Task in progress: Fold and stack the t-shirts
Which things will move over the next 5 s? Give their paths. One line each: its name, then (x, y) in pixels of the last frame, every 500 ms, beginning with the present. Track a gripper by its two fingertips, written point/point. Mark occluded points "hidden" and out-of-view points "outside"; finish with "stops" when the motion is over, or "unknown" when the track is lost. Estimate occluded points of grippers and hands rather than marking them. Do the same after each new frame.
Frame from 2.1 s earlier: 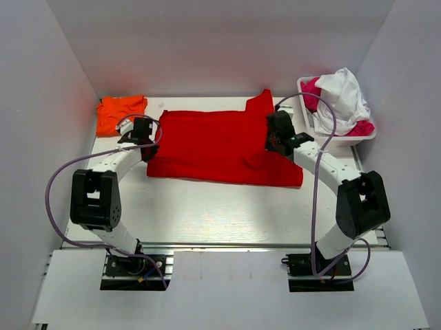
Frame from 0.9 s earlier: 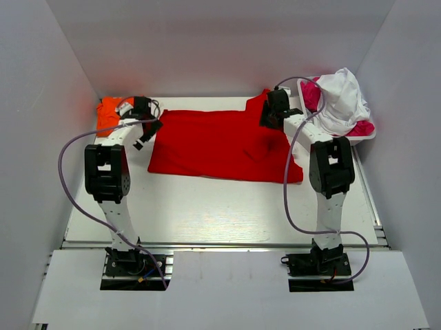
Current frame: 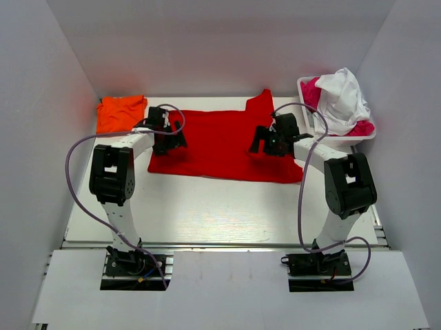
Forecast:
red t-shirt: (225, 142) (225, 142) (225, 142) (225, 142) (225, 142) (225, 141) (225, 140) (225, 140) (225, 143) (227, 177) (229, 184)
robot's left gripper: (168, 153)/(186, 146) (170, 156)/(188, 150) (169, 156)/(187, 150) (169, 156)/(187, 150) (169, 156)/(187, 150) (169, 155)/(187, 150) (169, 155)/(187, 150) (169, 154)/(187, 149) (168, 159)/(186, 155) (162, 195)/(181, 188) (152, 157)/(172, 147)
robot's right gripper: (250, 150)/(267, 153) (250, 153)/(268, 156) (250, 150)/(265, 154) (259, 149)/(259, 149) (257, 136)/(257, 136) (254, 130)/(254, 130) (251, 124)/(267, 119) (256, 131)/(274, 127) (257, 158)/(275, 158) (264, 195)/(282, 198) (264, 162)/(284, 164)

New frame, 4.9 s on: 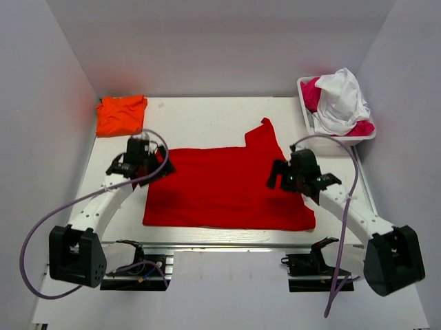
red t-shirt: (229, 184) (229, 184) (229, 184) (229, 184) (229, 184) (229, 184) (230, 185) (230, 189) (228, 195) stops
robot's left gripper: (155, 179)/(175, 170) (152, 153)/(170, 145) (155, 153)/(161, 150) (159, 155)/(159, 155) (160, 155)/(160, 155) (161, 156)/(161, 156) (161, 152)/(161, 152) (160, 161)/(160, 161) (157, 170)/(157, 170) (150, 179)/(150, 179) (136, 197)/(155, 184)
robot's right gripper: (267, 183)/(287, 186) (254, 119)/(274, 119) (257, 117)/(276, 116) (257, 115)/(276, 114) (255, 121)/(273, 120) (266, 117)/(266, 117) (266, 123)/(266, 123) (271, 132)/(271, 132) (283, 157)/(283, 157) (283, 181)/(283, 181) (278, 202)/(287, 203)

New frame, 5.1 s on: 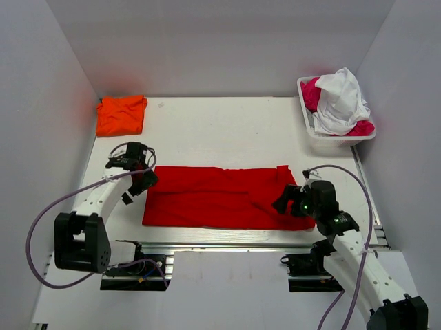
robot's left gripper: (132, 200)/(151, 186) (136, 184)/(155, 170) (159, 180)/(178, 170) stops
robot's right gripper: (273, 204)/(290, 206) (265, 186)/(282, 186) (273, 179)/(294, 178) (280, 171)/(301, 171) (295, 168)/(295, 168) (291, 169)/(291, 169) (291, 163)/(291, 163) (294, 167)/(294, 167) (298, 165)/(299, 165) (290, 153)/(306, 151) (284, 167)/(302, 160)

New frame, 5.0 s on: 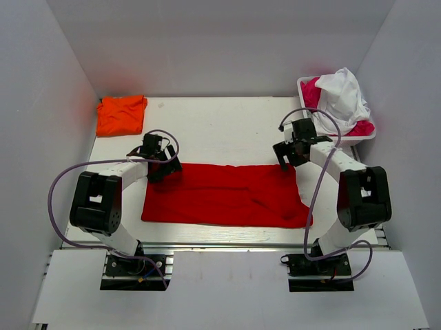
robot's right gripper: (283, 168)/(302, 160) (290, 167)/(305, 160) (289, 163)/(289, 163) (293, 160)/(293, 160) (294, 154)/(294, 154) (296, 148)/(296, 148) (302, 148)/(302, 148) (303, 141)/(311, 146) (272, 173)/(287, 174) (252, 185)/(266, 184) (247, 206)/(258, 203)

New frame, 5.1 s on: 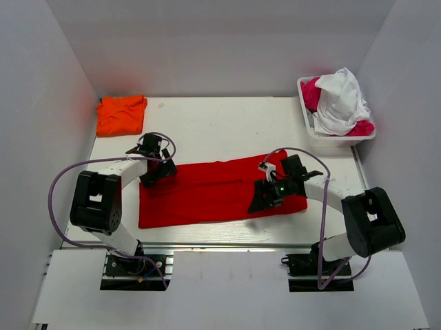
red t-shirt: (222, 190) (221, 192) (220, 191) (215, 180) (213, 173) (222, 176) (231, 175) (231, 174) (231, 173) (229, 164) (227, 159)
robot's left gripper: (154, 184)/(173, 175) (152, 187)/(172, 178) (156, 175)/(176, 168) (160, 191)/(181, 186) (182, 207)/(202, 205) (219, 214)/(239, 214) (226, 213)/(247, 216) (195, 201)/(219, 203) (172, 184)/(195, 179) (167, 186)/(190, 183) (182, 201)/(204, 201)
robot's right gripper: (248, 211)/(258, 208) (248, 194)/(263, 191) (257, 191)/(276, 194) (248, 162)/(266, 165) (230, 131)/(246, 134) (221, 124)/(236, 127) (226, 121)/(240, 123) (237, 120)/(255, 120) (227, 158)/(245, 155) (221, 137)/(239, 137) (230, 144)/(249, 143)

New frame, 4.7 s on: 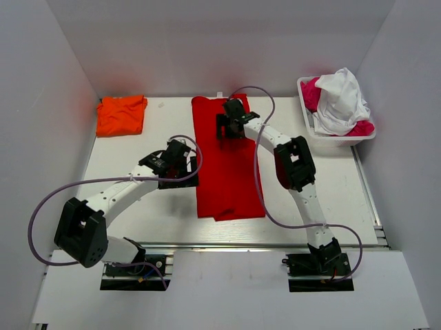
red t-shirt: (227, 159) (227, 159) (227, 159) (227, 159) (227, 159) (227, 157) (225, 146) (224, 139) (223, 137) stops
robot's left gripper: (173, 186)/(196, 184) (187, 209)/(208, 210) (195, 209)/(212, 209) (207, 213)/(211, 213) (210, 215)/(210, 215) (212, 208)/(212, 208) (211, 180)/(211, 180) (204, 157)/(204, 157) (204, 148)/(204, 148) (202, 142)/(202, 142) (188, 130)/(205, 122)
robot's right gripper: (220, 137)/(238, 136) (244, 161)/(264, 159) (253, 201)/(272, 200) (252, 207)/(269, 208) (258, 212)/(258, 212) (256, 198)/(256, 198) (253, 170)/(253, 170) (250, 148)/(250, 148) (250, 139)/(250, 139) (249, 136)/(249, 136) (243, 117)/(253, 121)

